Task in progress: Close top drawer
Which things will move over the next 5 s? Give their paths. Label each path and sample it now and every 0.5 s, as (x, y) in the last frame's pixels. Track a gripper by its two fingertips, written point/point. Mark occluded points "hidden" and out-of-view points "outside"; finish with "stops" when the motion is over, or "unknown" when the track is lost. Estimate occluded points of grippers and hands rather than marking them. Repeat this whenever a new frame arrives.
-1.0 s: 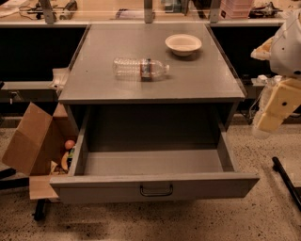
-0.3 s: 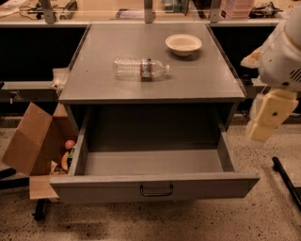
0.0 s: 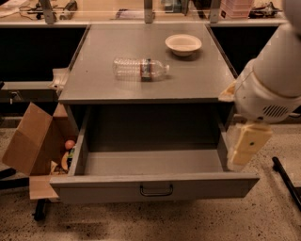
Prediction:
gray top drawer: (154, 153) (154, 153) (154, 153) (154, 153) (154, 153) (154, 153) (154, 153) (154, 149) (154, 146) stops
robot gripper: (219, 98)/(233, 169) (206, 152)/(217, 198) (205, 212)/(206, 215) (204, 212)/(206, 216) (204, 213)/(206, 217) (200, 207)/(203, 210) (194, 199)/(196, 203) (193, 191)/(195, 195) (192, 188)/(195, 192) (192, 188)/(195, 192) (192, 181)/(194, 200)

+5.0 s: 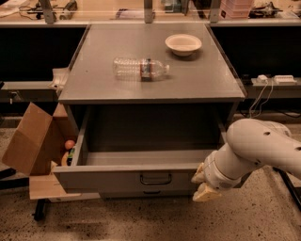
gray top drawer: (154, 146) (153, 131) (153, 131) (153, 131) (153, 131) (153, 130) (152, 129) (152, 127) (152, 127) (152, 125) (152, 118)
black power adapter with cable: hidden hidden hidden hidden hidden (238, 205) (239, 171) (244, 177) (242, 187) (246, 183) (257, 164)
robot gripper: (192, 181)/(194, 200) (194, 159)/(203, 220) (195, 162)/(201, 202) (196, 163)/(199, 180) (198, 159)/(201, 168) (199, 155)/(201, 159) (198, 152)/(200, 155) (197, 150)/(199, 153) (197, 150)/(199, 153) (198, 144)/(200, 159) (201, 127)/(203, 177)

